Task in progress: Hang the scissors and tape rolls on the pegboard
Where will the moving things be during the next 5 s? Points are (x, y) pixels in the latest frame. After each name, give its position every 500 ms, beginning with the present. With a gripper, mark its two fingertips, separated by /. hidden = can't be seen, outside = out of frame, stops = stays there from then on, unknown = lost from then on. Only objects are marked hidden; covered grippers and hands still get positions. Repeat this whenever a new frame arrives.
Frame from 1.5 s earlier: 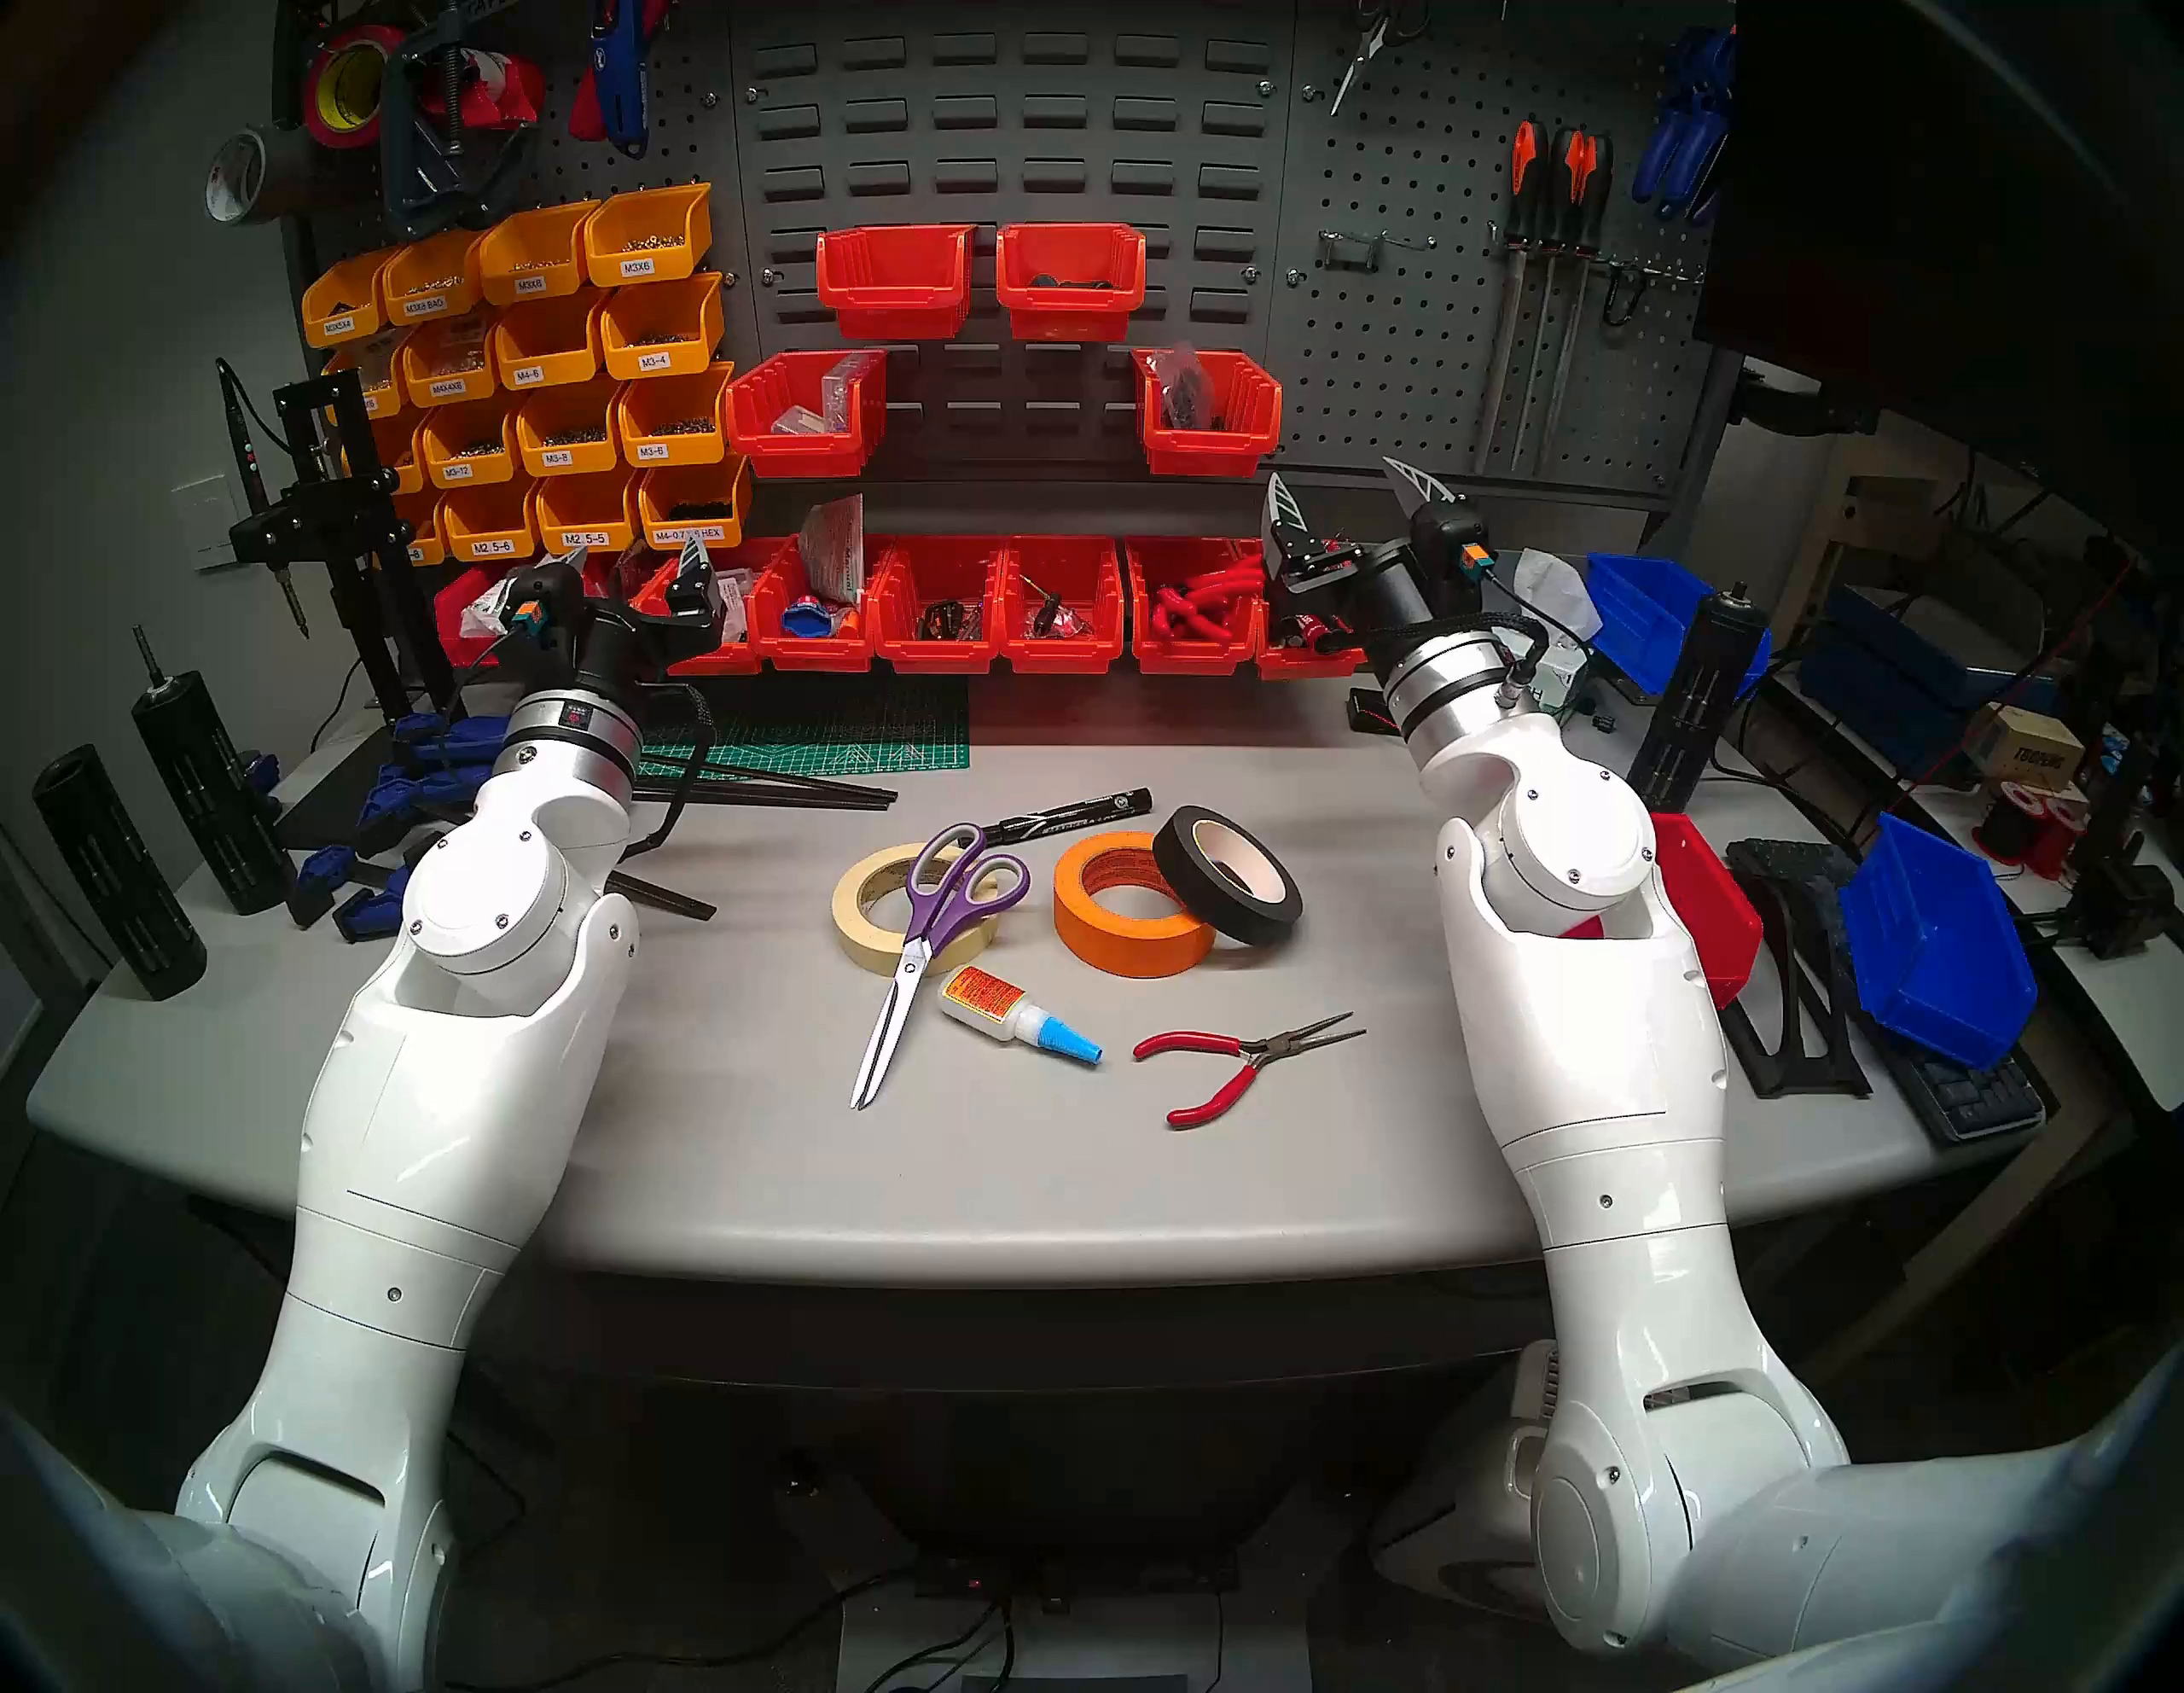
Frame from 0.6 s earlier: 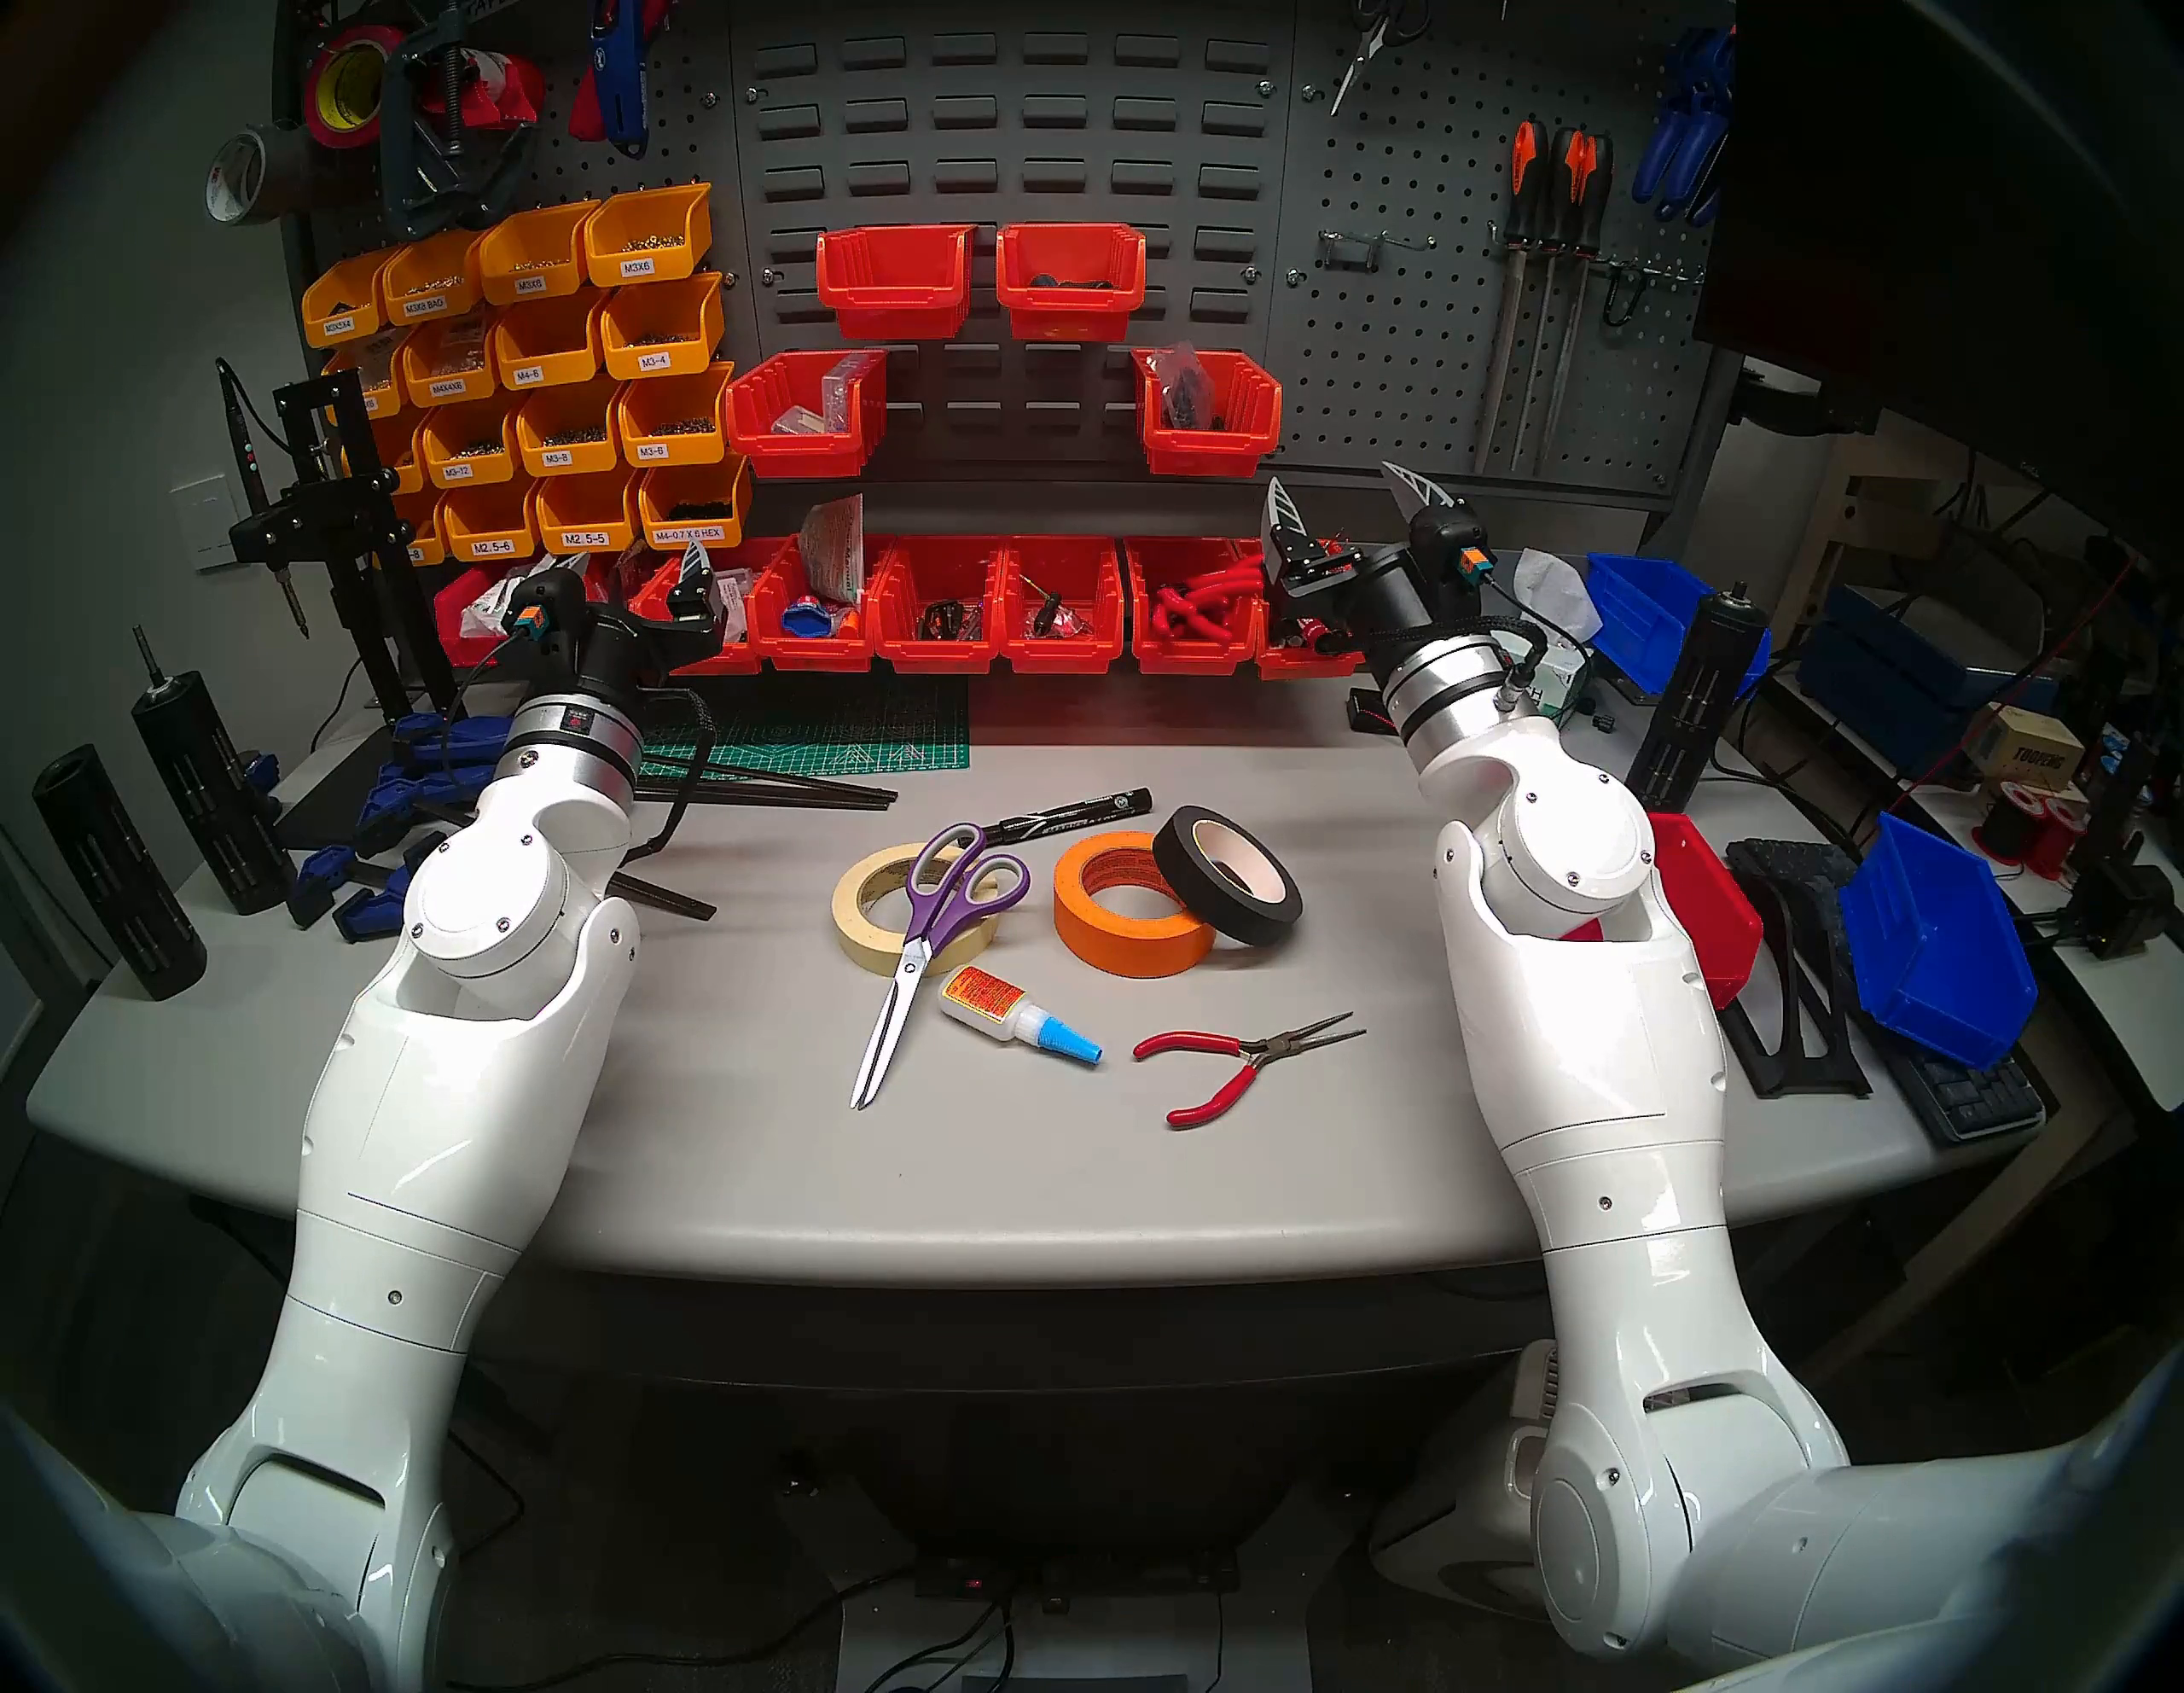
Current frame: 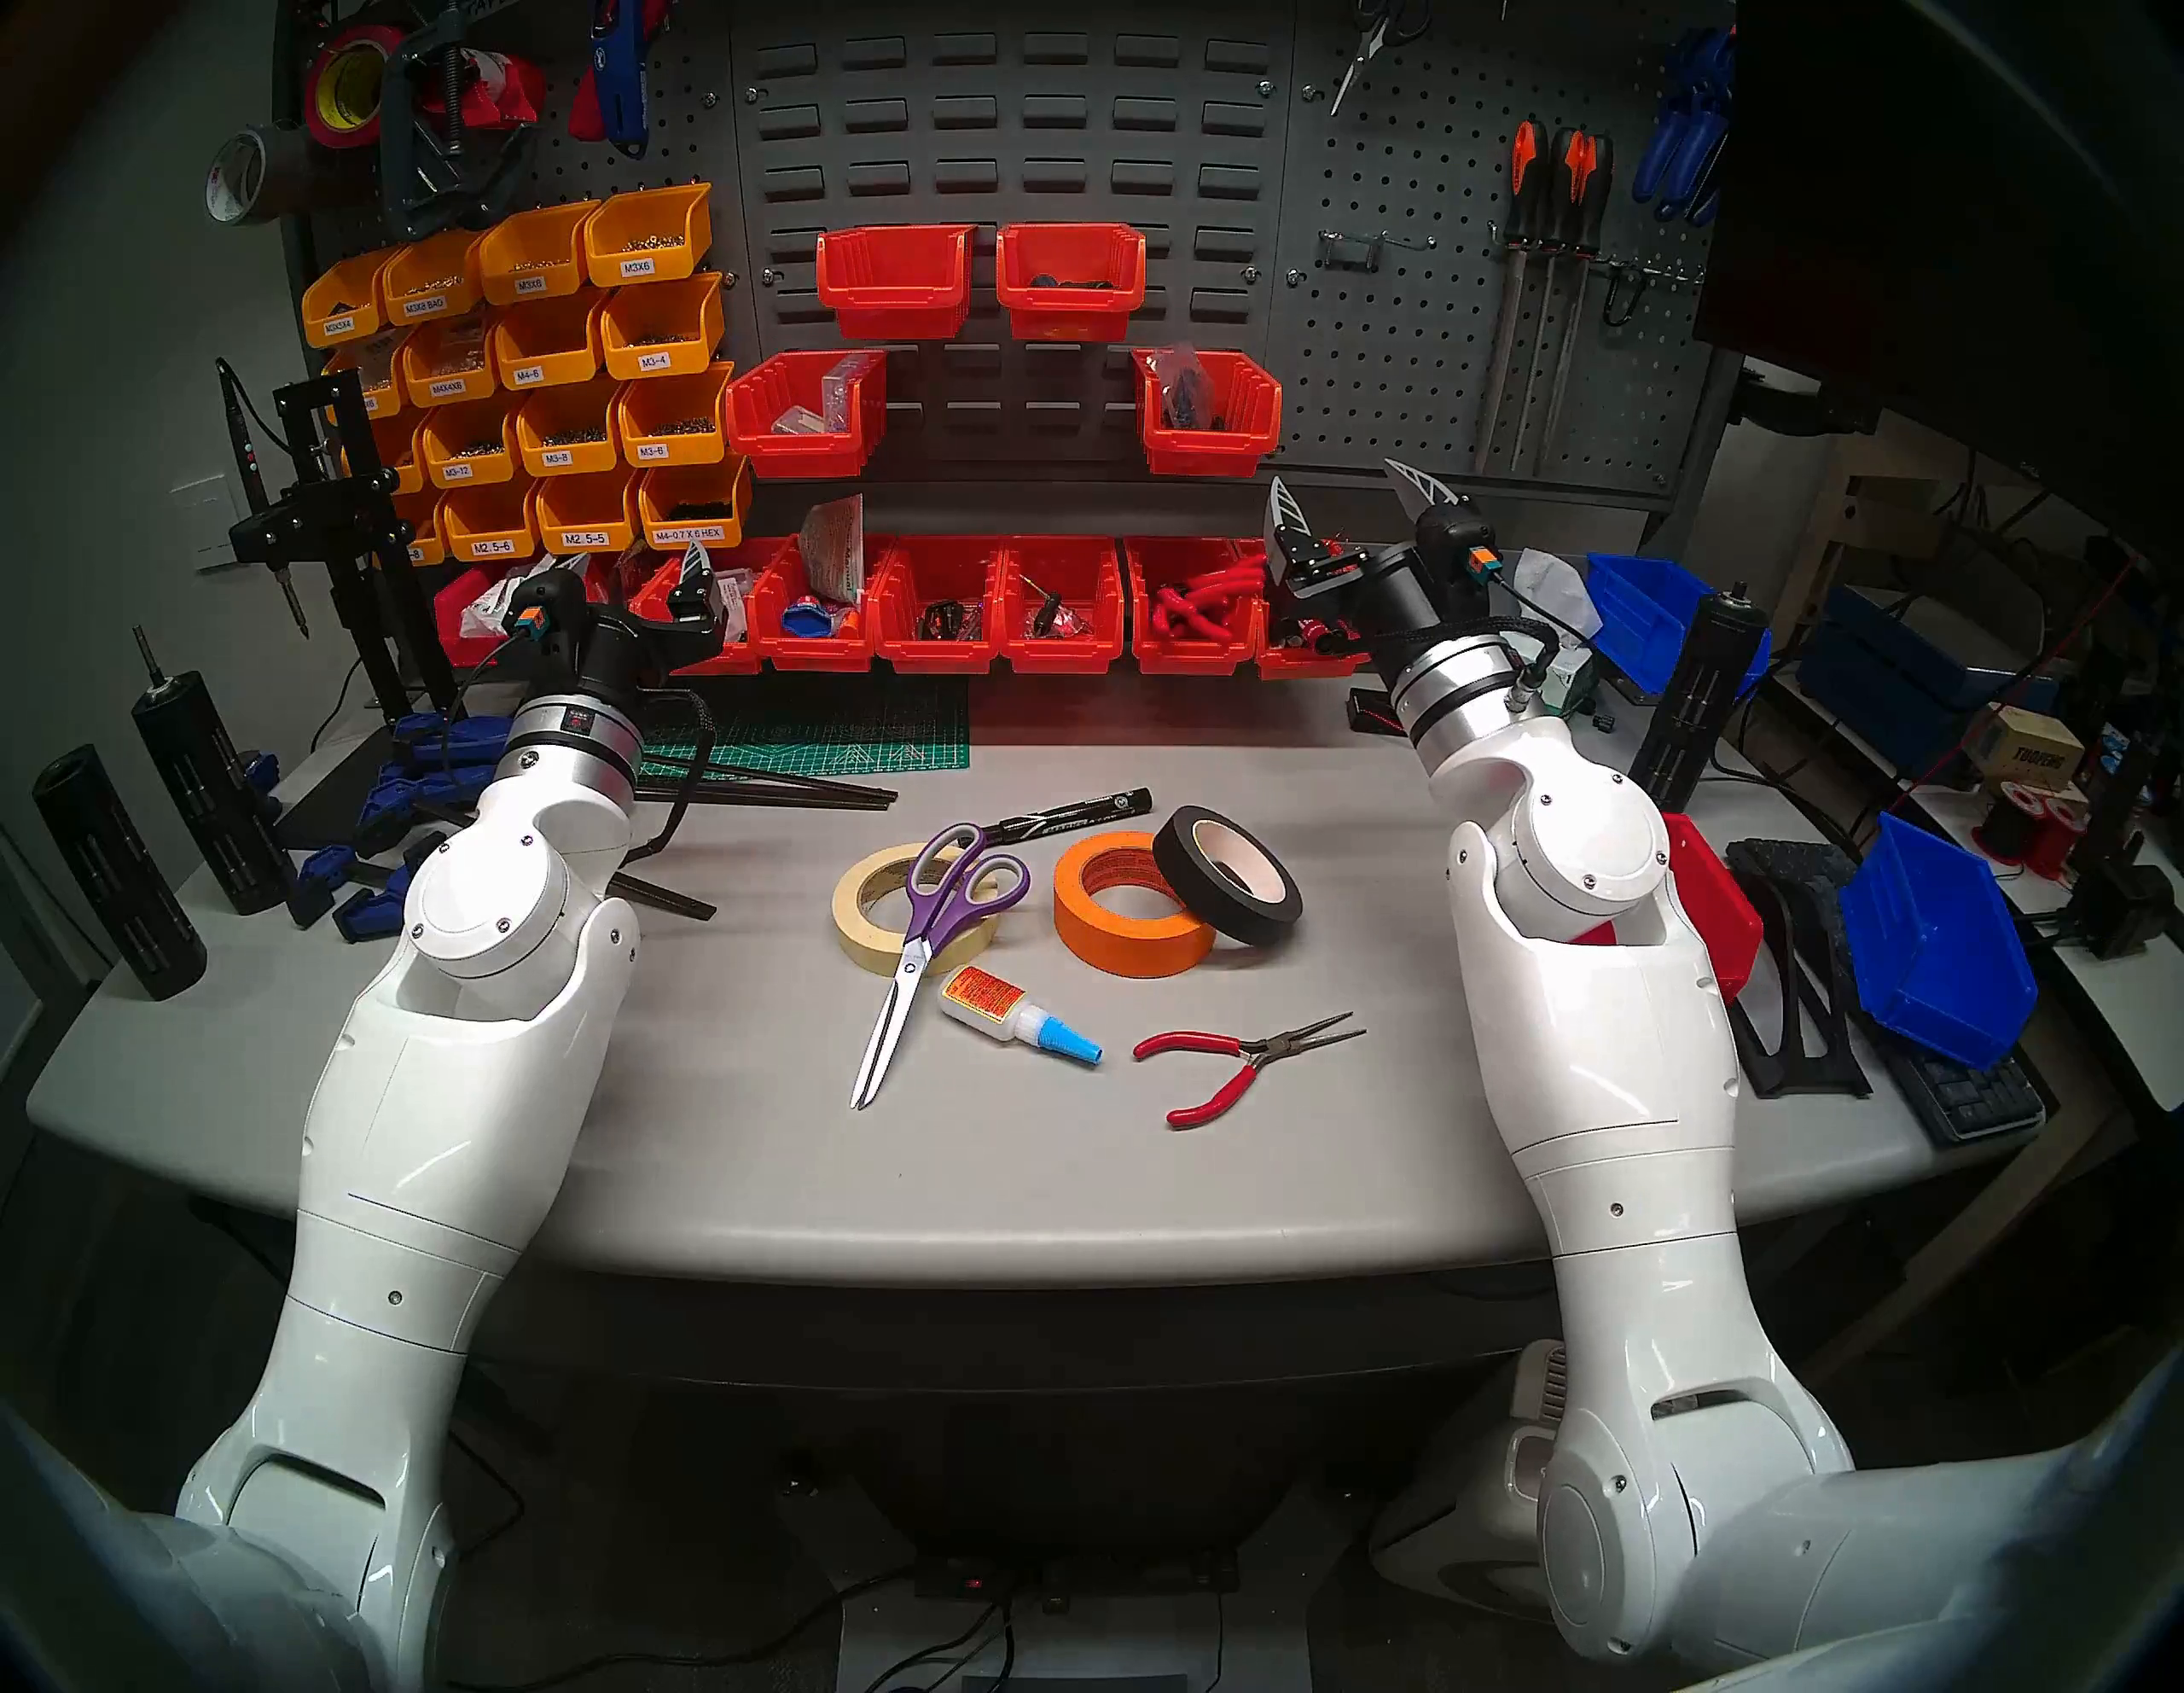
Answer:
robot's right gripper: (1409, 507)/(1304, 526) (1400, 518)/(1297, 542) (1410, 529)/(1309, 556) (1405, 537)/(1310, 572) (1403, 550)/(1312, 591) (1393, 563)/(1308, 609) (1402, 575)/(1320, 622) (1406, 595)/(1328, 644) (1388, 647)/(1314, 697) (1385, 687)/(1312, 733) (1378, 726)/(1309, 776)

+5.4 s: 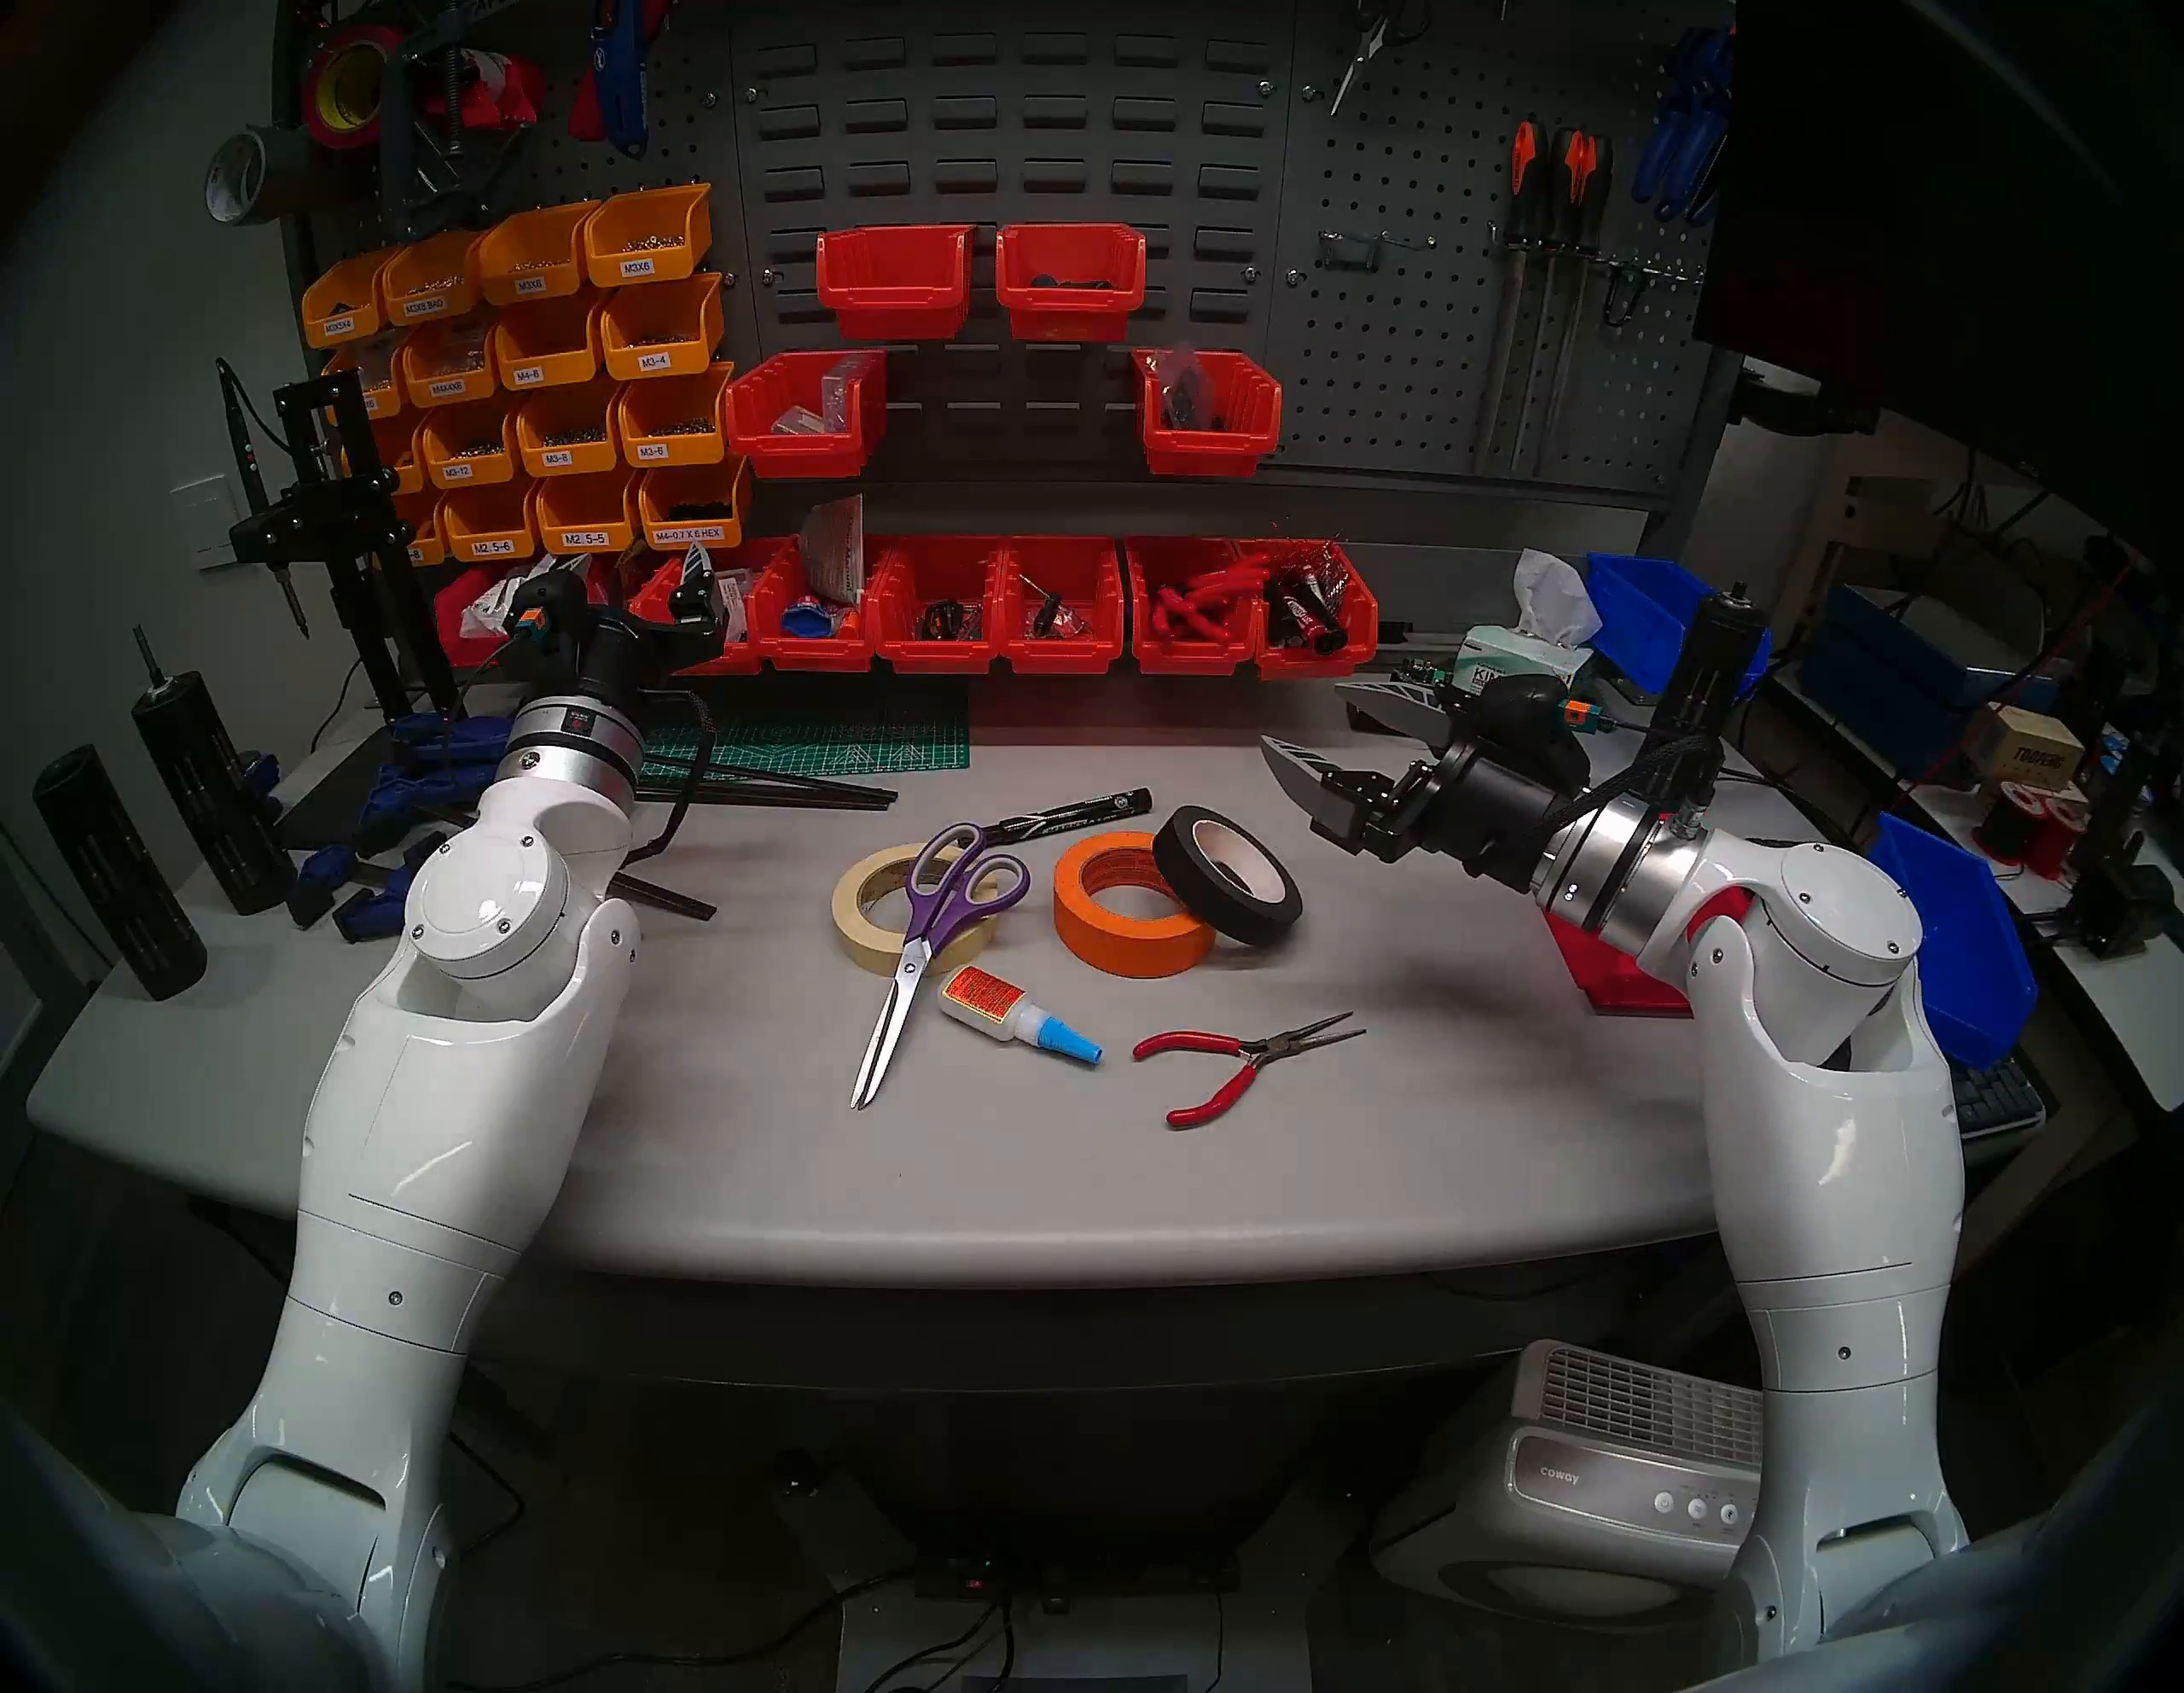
robot's right gripper: (1392, 721)/(1326, 773) (1375, 735)/(1315, 792) (1351, 758)/(1296, 822) (1334, 794)/(1287, 858) (1305, 813)/(1266, 881) (1295, 825)/(1261, 897) (1284, 840)/(1242, 909) (1275, 845)/(1227, 912) (1287, 838)/(1235, 906) (1298, 848)/(1245, 917) (1297, 868)/(1250, 940)

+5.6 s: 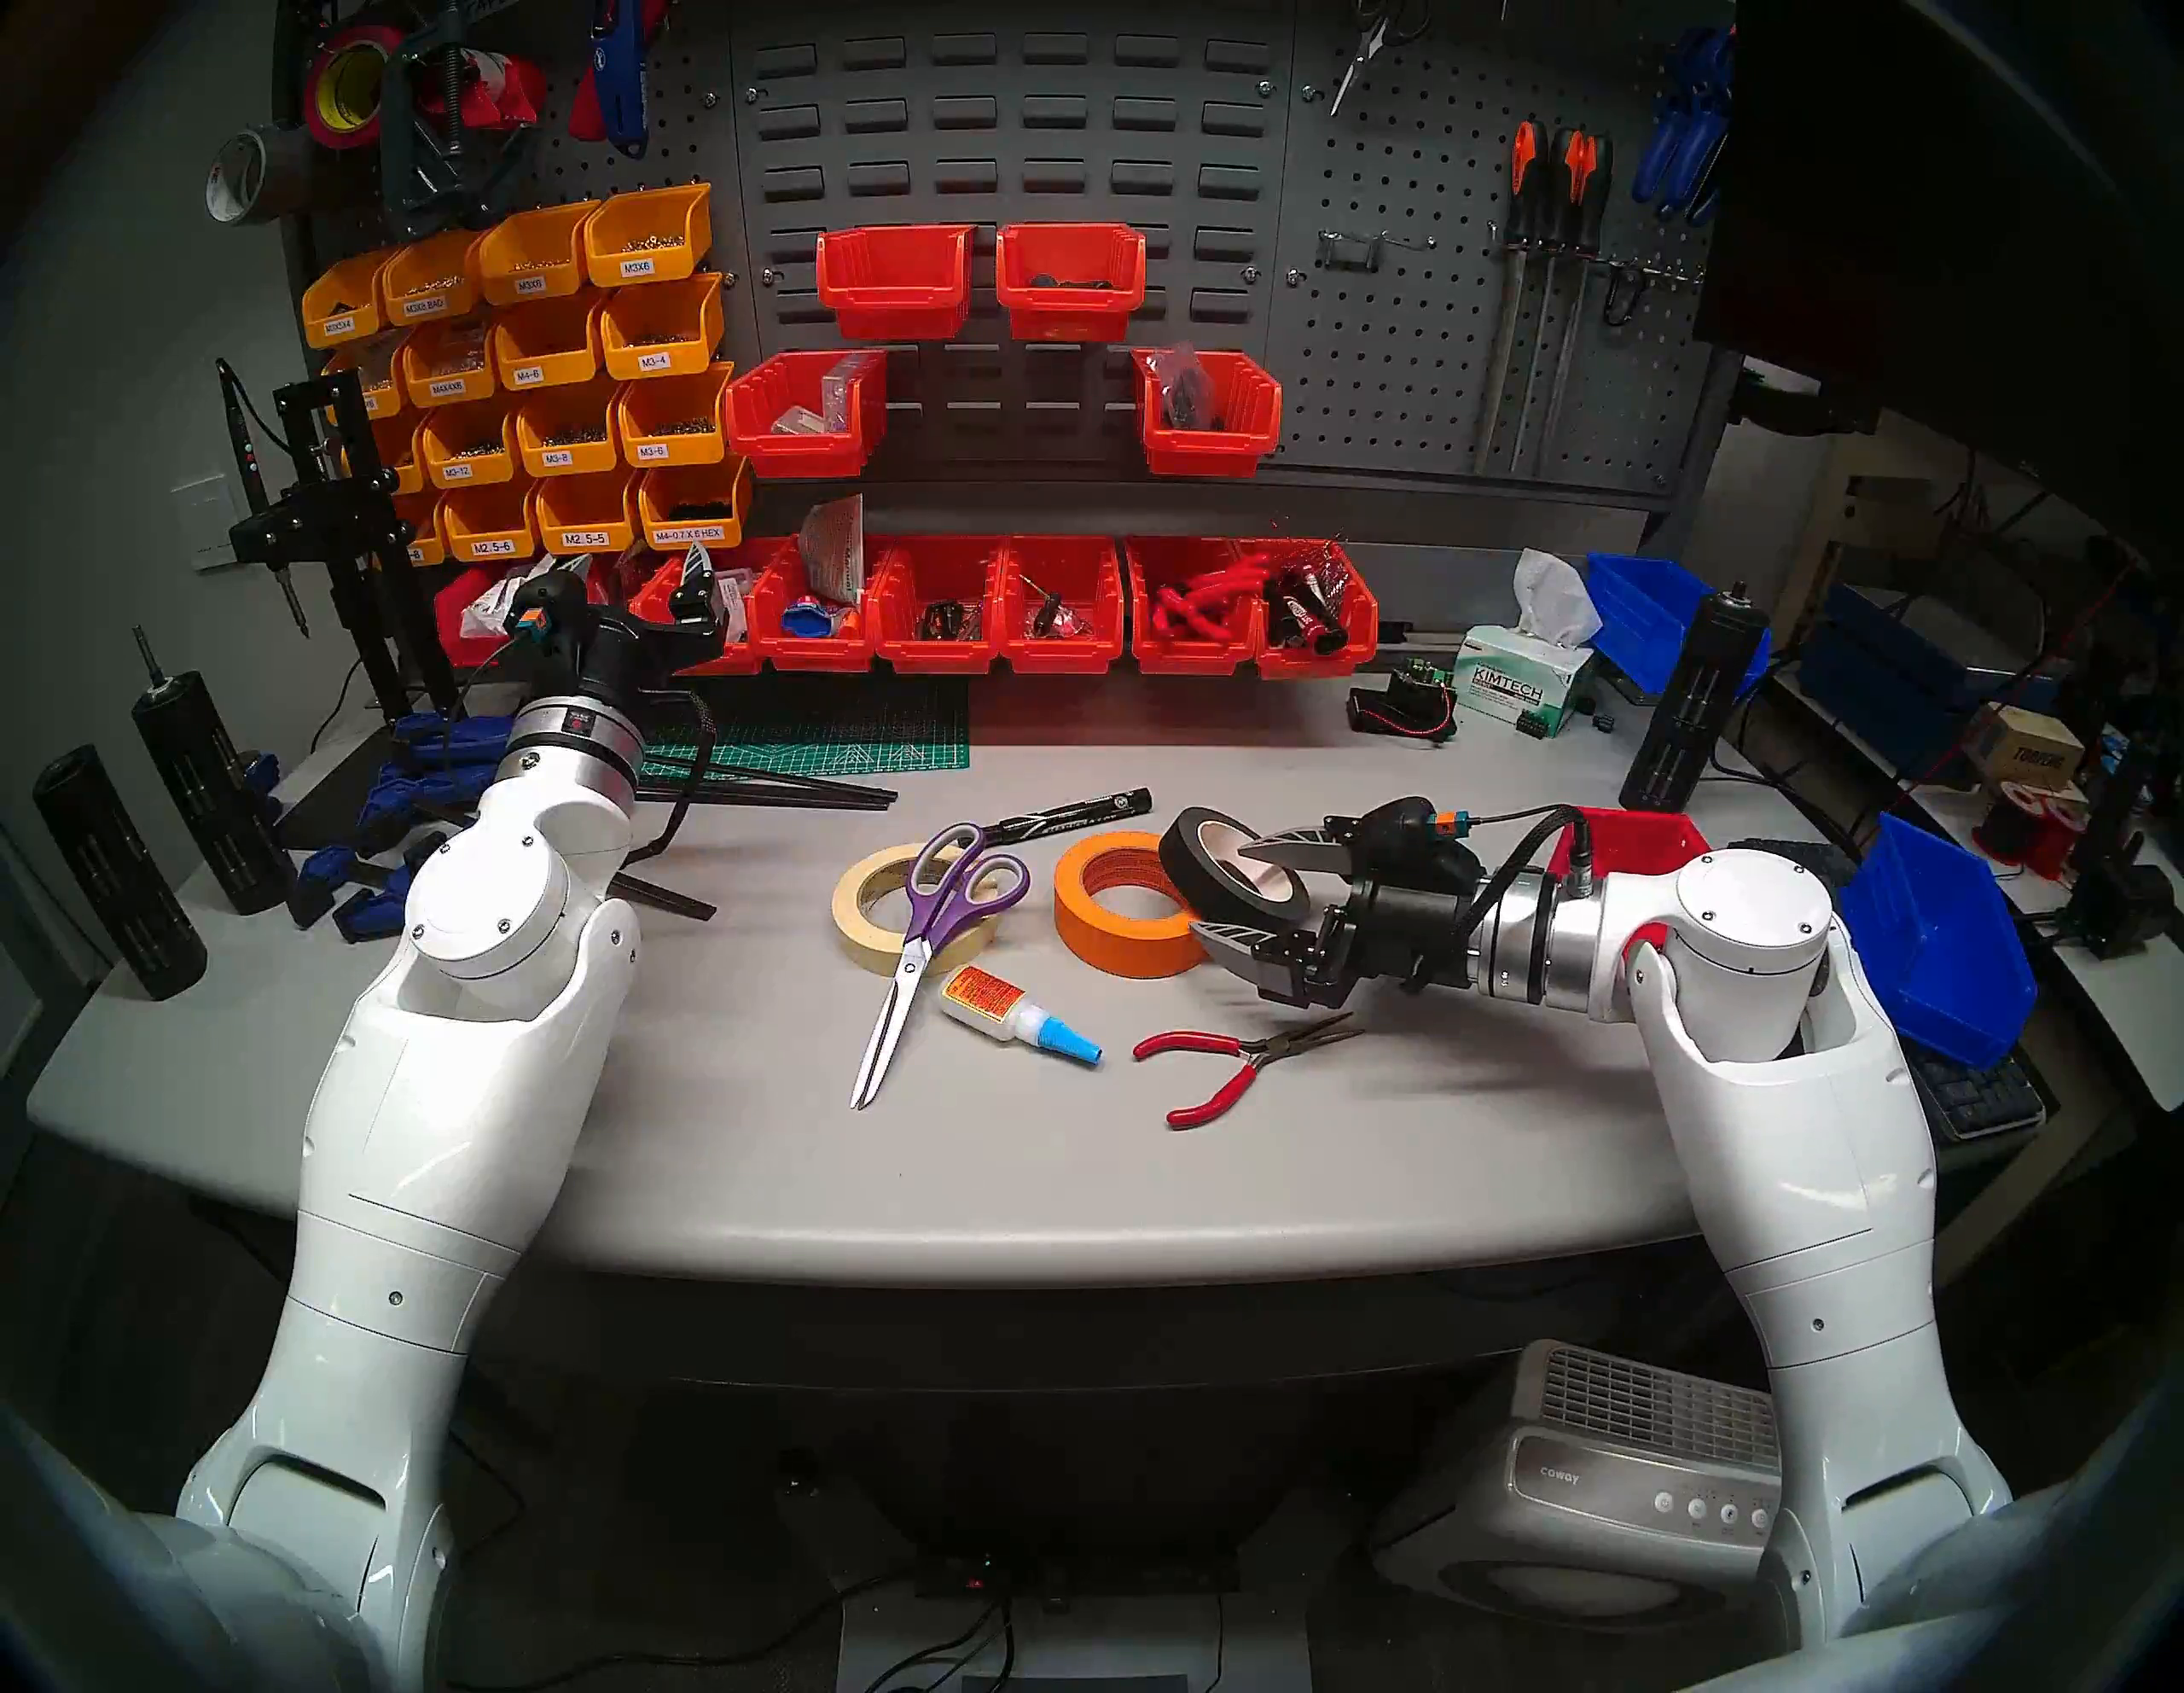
black tape roll: (1235, 874) (1257, 852) (1277, 816) (1296, 770) (1314, 717) (1329, 661) (1337, 606) (1349, 562) (1368, 504) (1399, 423) (1441, 335)
robot's right gripper: (1295, 871)/(1253, 946) (1279, 905)/(1275, 912) (1291, 876)/(1286, 883) (1301, 821)/(1295, 827) (1311, 771)/(1304, 777) (1321, 713)/(1314, 719) (1312, 659)/(1303, 665) (1325, 603)/(1316, 609) (1338, 548)/(1328, 553) (1363, 479)/(1352, 484) (1408, 392)/(1396, 397)

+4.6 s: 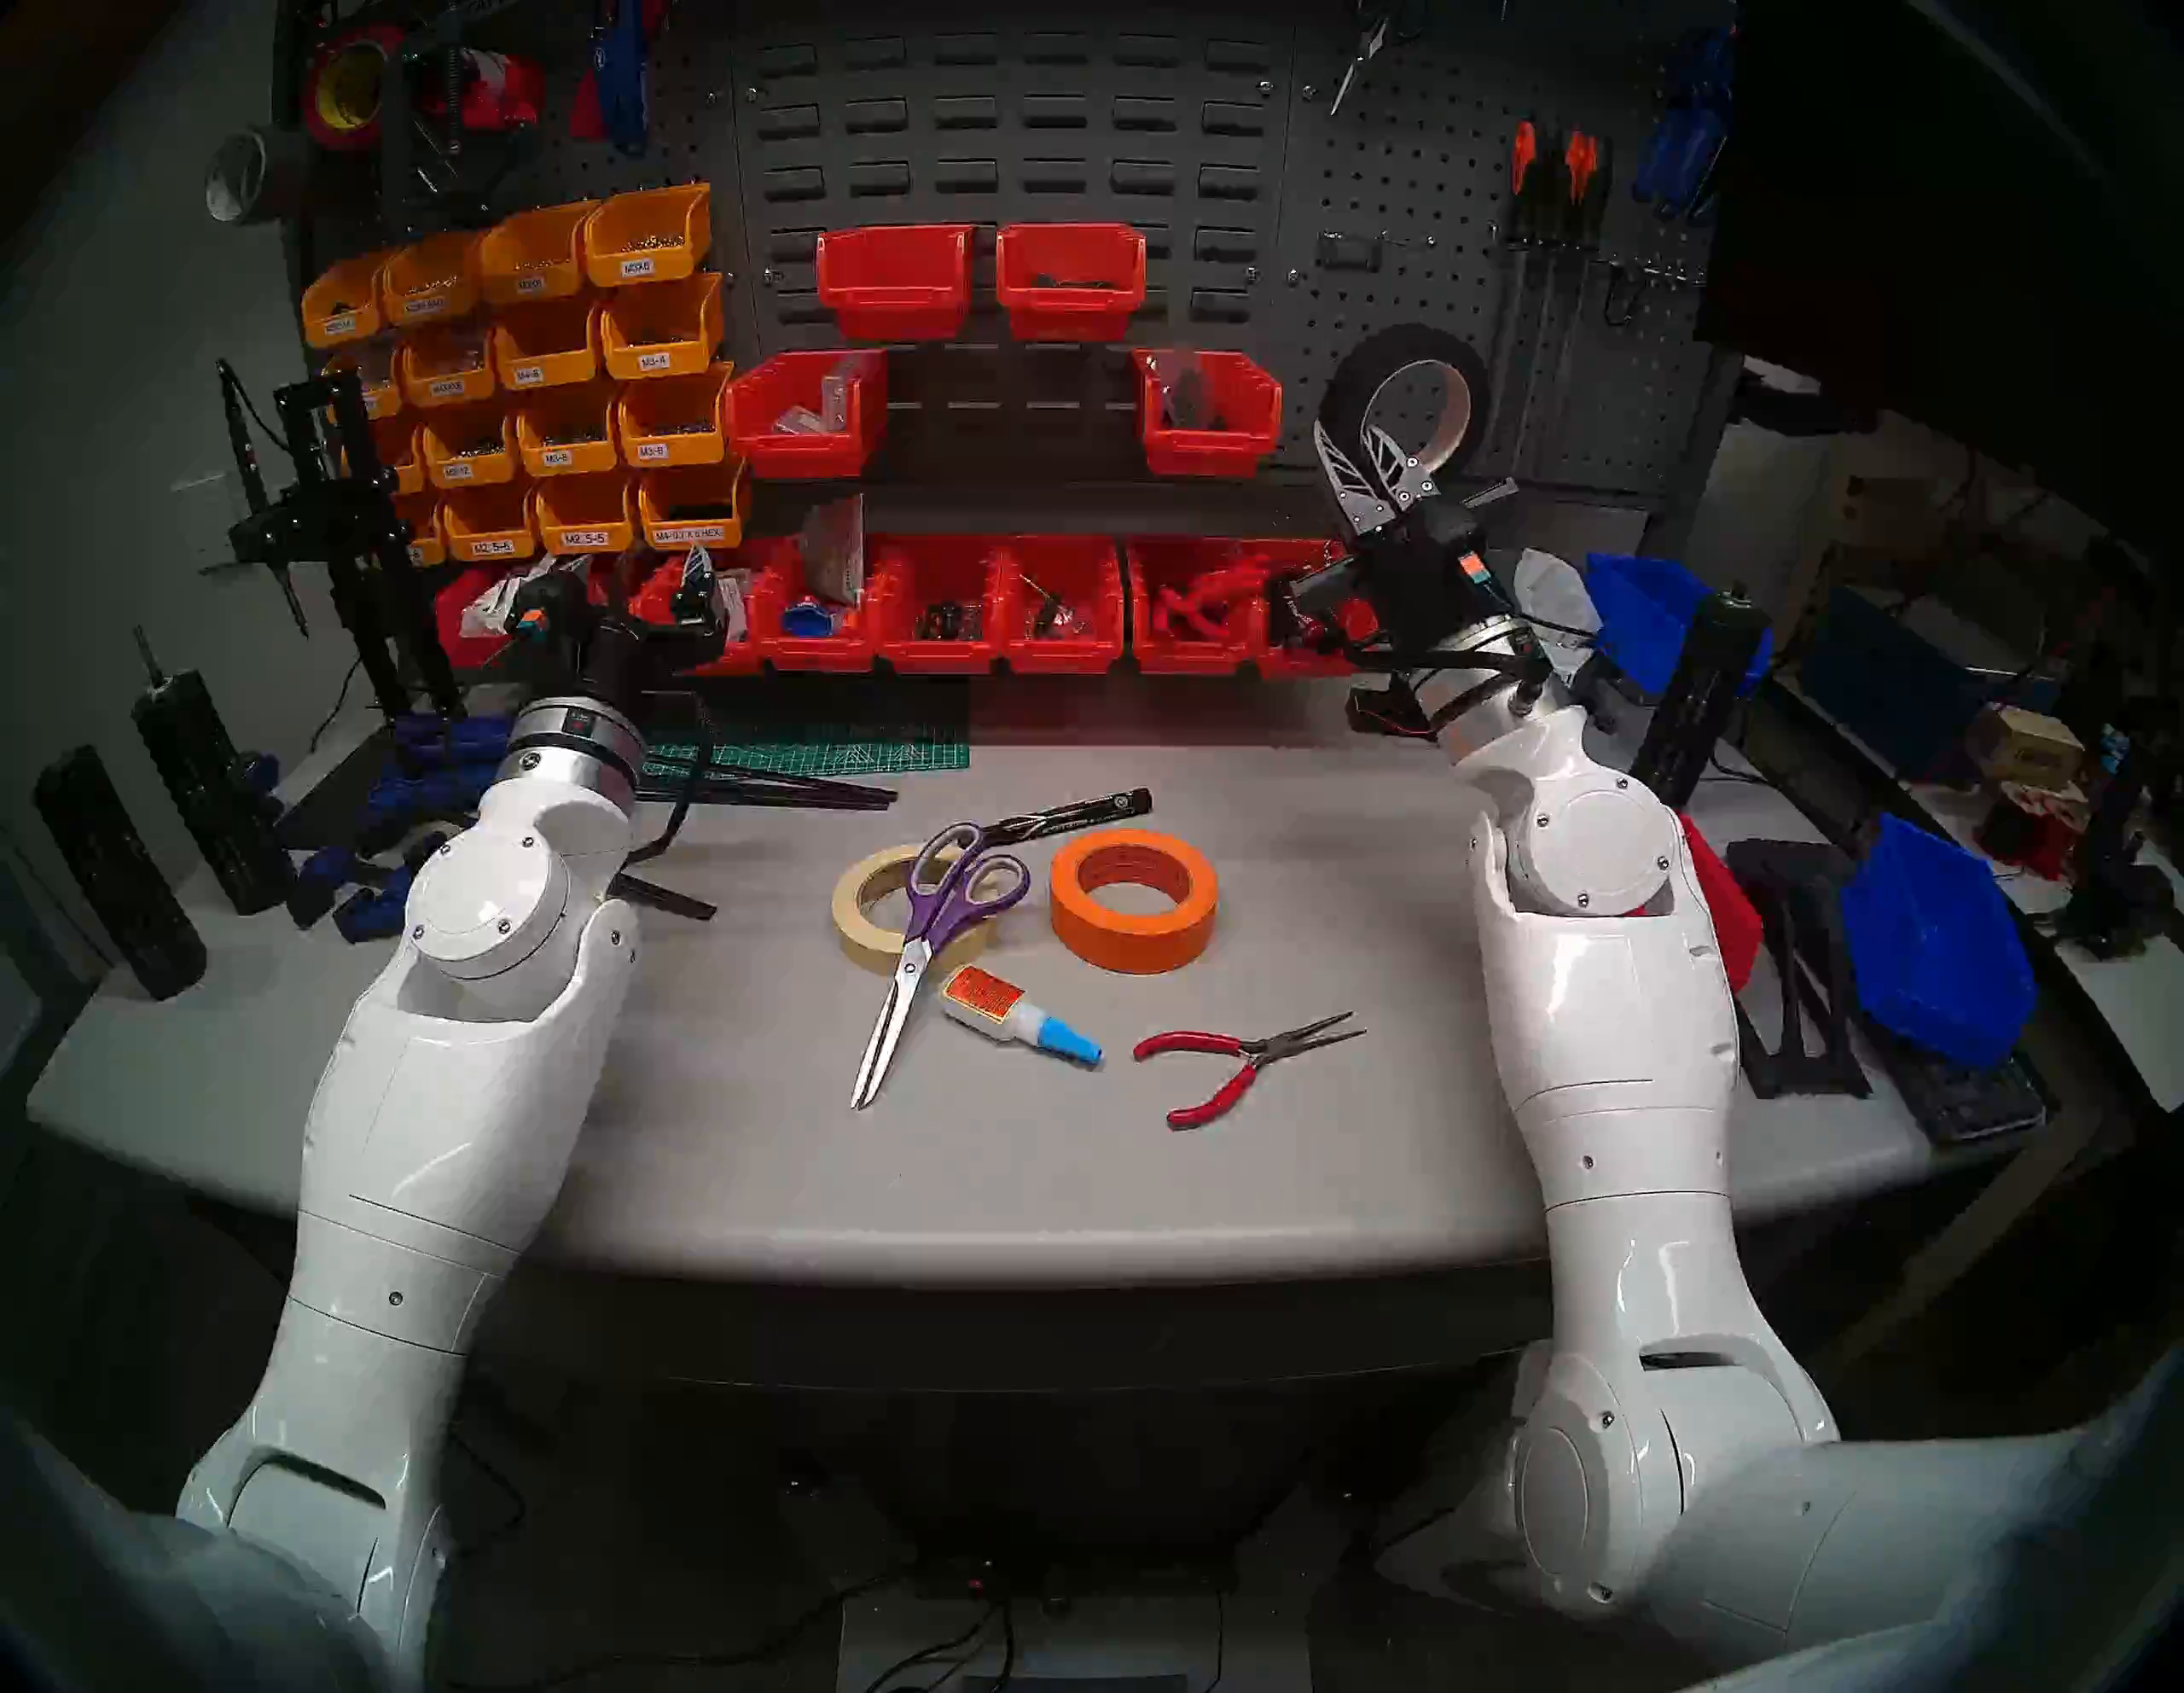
black tape roll: (1406, 406) (1445, 324) (1454, 282) (1460, 259) (1456, 248) (1442, 240) (1431, 242) (1424, 259) (1411, 267) (1396, 273) (1388, 276)
robot's right gripper: (1373, 457)/(1363, 463) (1410, 381)/(1398, 386) (1410, 332)/(1397, 337) (1417, 306)/(1405, 310) (1412, 288)/(1400, 291) (1395, 276)/(1383, 279) (1382, 277)/(1371, 279) (1379, 285)/(1368, 287) (1367, 292)/(1357, 293) (1352, 295)/(1342, 296) (1346, 297)/(1337, 298)

